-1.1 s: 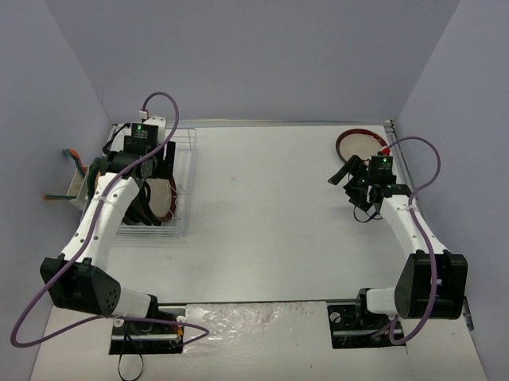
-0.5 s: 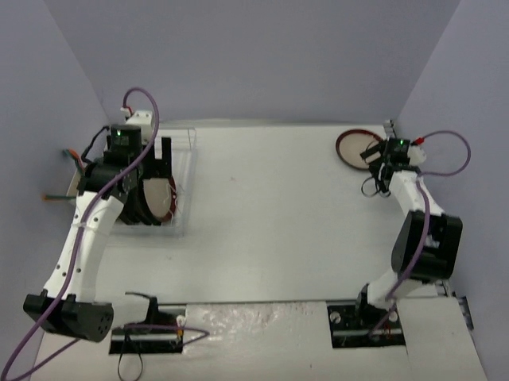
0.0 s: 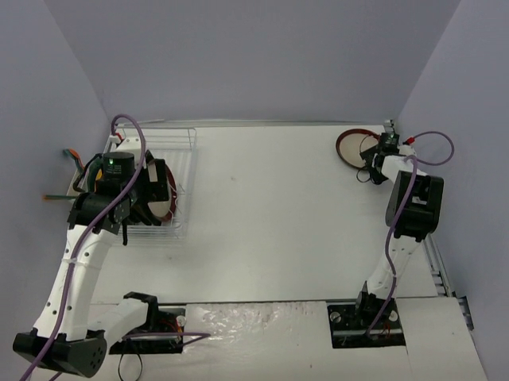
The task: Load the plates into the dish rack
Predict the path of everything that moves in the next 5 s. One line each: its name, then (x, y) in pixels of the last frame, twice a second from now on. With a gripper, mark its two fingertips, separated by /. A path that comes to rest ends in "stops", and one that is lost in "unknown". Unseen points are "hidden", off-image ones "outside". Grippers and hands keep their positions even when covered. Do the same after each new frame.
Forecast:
cream plate with dark red rim: (361, 148) (360, 148) (334, 167) (307, 187) (292, 200) (290, 202) (288, 202) (288, 202) (272, 194) (198, 171) (169, 173)
robot's left gripper: (130, 189)/(165, 187) (135, 194)/(169, 191) (162, 188)/(192, 182) (215, 197)/(240, 191) (243, 217)/(266, 206) (255, 222)/(275, 207) (268, 215)/(280, 201) (275, 205)/(278, 201) (263, 199)/(267, 197) (204, 166)/(210, 167) (153, 168)/(160, 169)
robot's right gripper: (365, 161)/(374, 177) (371, 164)/(373, 169) (358, 175)/(360, 177) (320, 207)/(322, 209) (314, 210)/(316, 212) (309, 215)/(310, 216) (306, 216)/(306, 218) (306, 217)/(308, 222) (308, 195)/(325, 214) (320, 180)/(342, 192) (320, 182)/(342, 193)

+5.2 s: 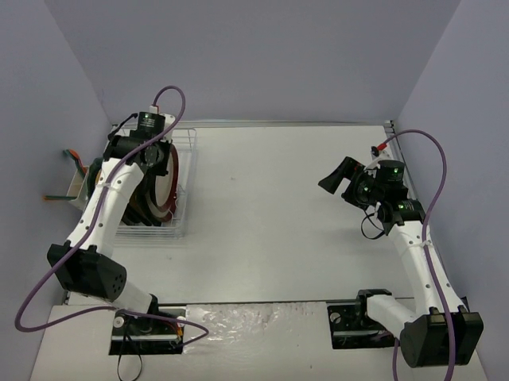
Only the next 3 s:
cream plate with dark red rim: (165, 176) (169, 183) (171, 188) stops
robot's left gripper: (153, 169)/(159, 170) (158, 176)/(164, 177) (161, 183)/(167, 184) (148, 176)/(167, 178) (107, 168)/(144, 167) (72, 238)/(115, 229) (75, 264)/(116, 255)
robot's right gripper: (320, 182)/(342, 194) (320, 183)/(342, 194) (320, 183)/(343, 194) (323, 179)/(347, 189) (329, 161)/(359, 164) (345, 167)/(381, 167) (352, 180)/(390, 181)

